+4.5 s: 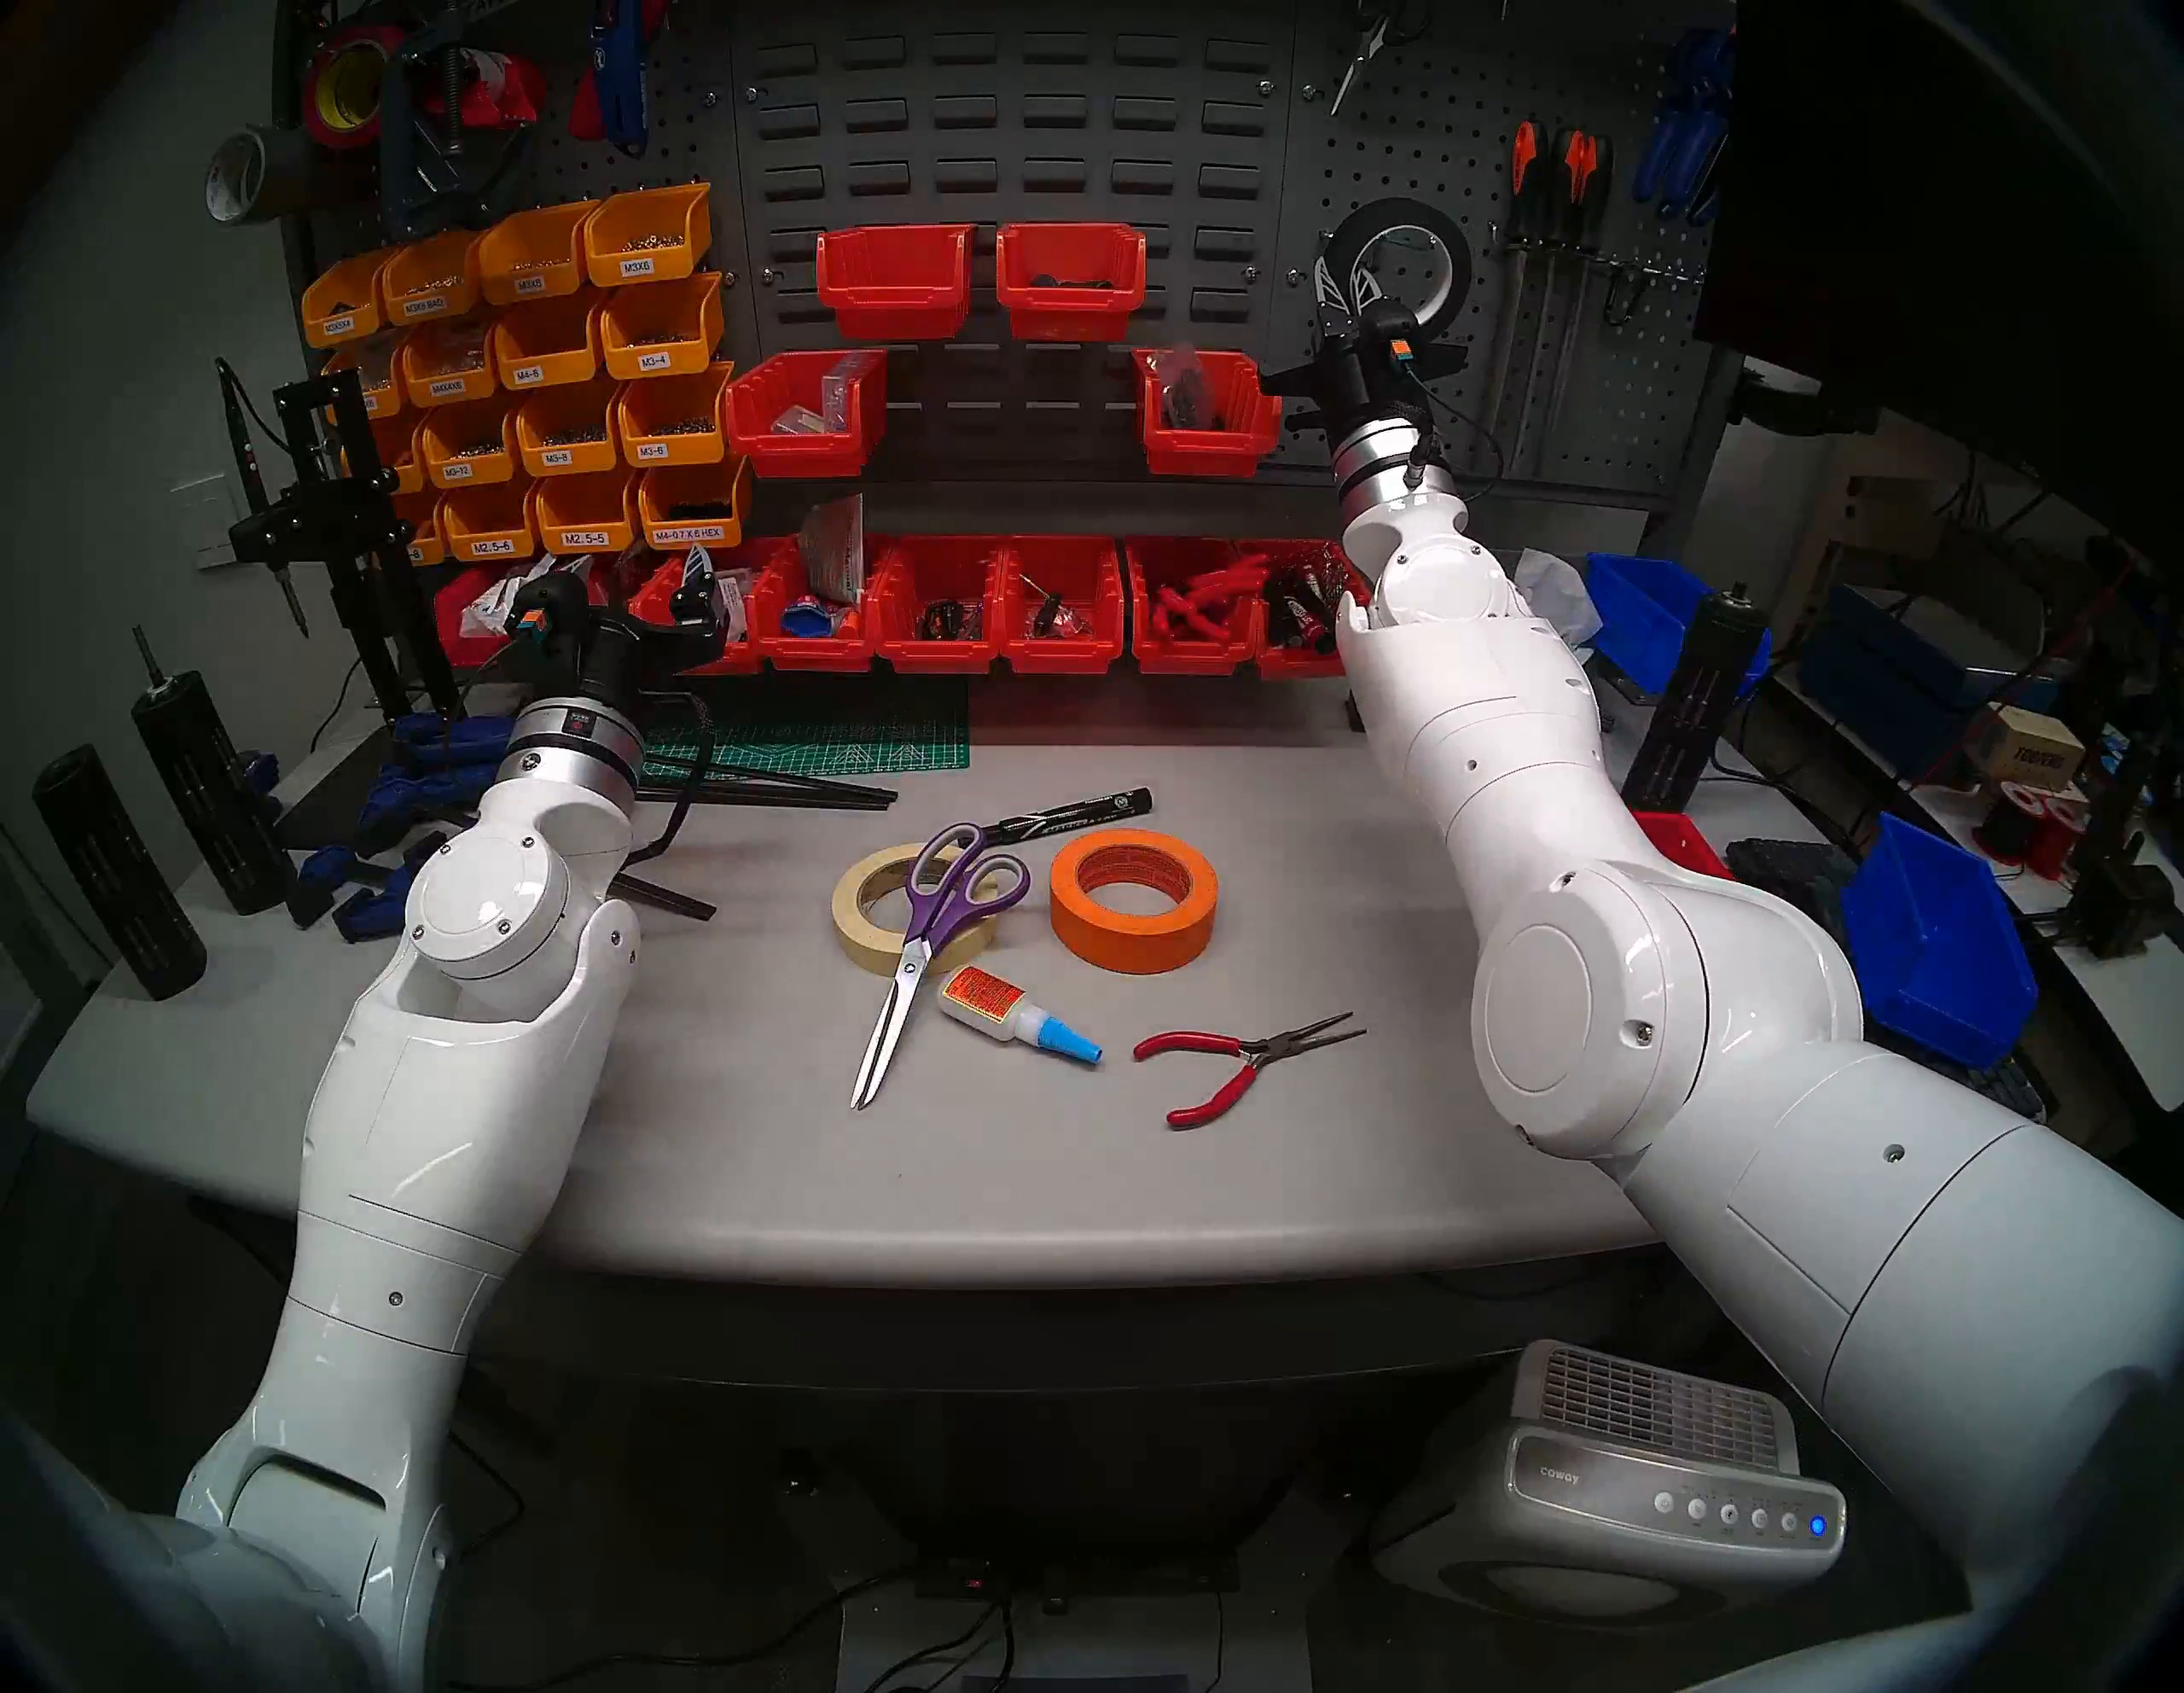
robot's right gripper: (1352, 295)/(1342, 296) (1346, 297)/(1337, 298) (1338, 300)/(1329, 301) (1379, 293)/(1280, 306) (1380, 288)/(1279, 304) (1391, 305)/(1288, 319) (1373, 366)/(1272, 386) (1369, 414)/(1268, 441) (1372, 443)/(1269, 473) (1384, 465)/(1279, 505) (1368, 518)/(1268, 570)

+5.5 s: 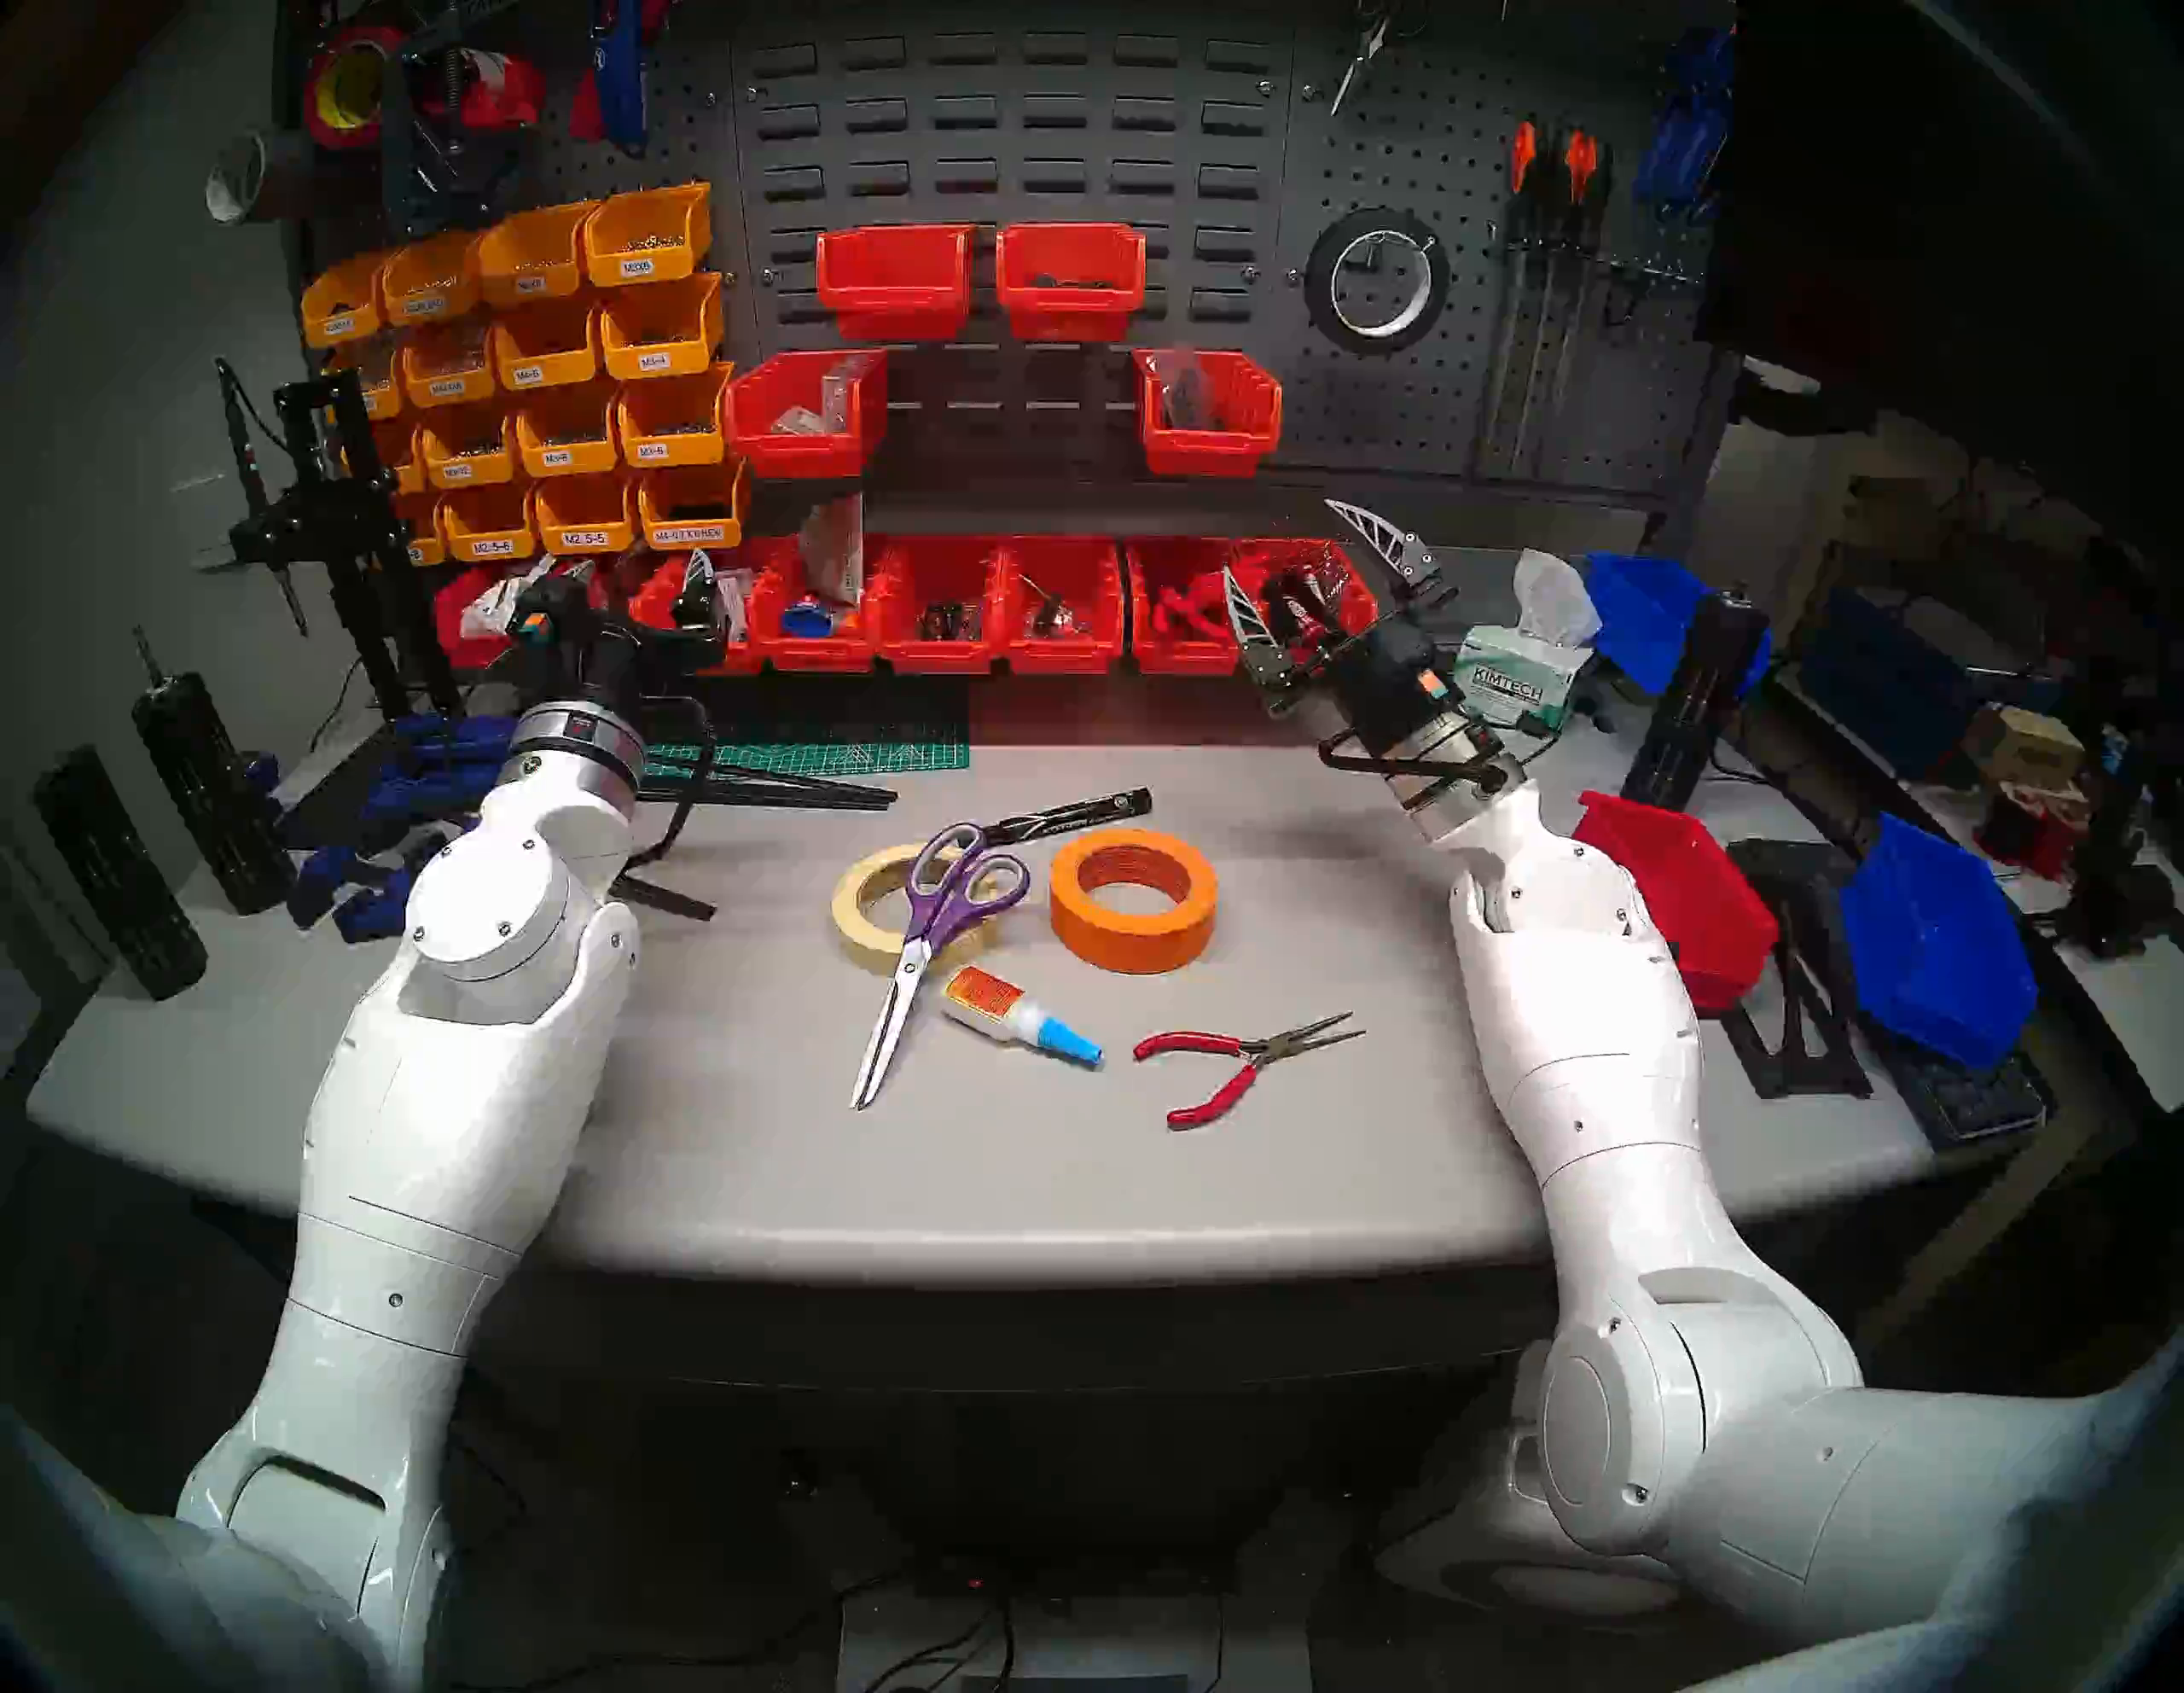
red plastic bin: (1662, 901) (1683, 901) (1696, 911) (1679, 932) (1659, 946) stops
robot's right gripper: (1357, 554)/(1263, 619) (1366, 572)/(1278, 647) (1366, 603)/(1286, 677) (1371, 642)/(1299, 709) (1355, 655)/(1289, 718) (1310, 683)/(1253, 752) (1278, 697)/(1225, 769) (1286, 720)/(1236, 793) (1287, 741)/(1242, 814) (1296, 761)/(1256, 834) (1301, 780)/(1266, 849)

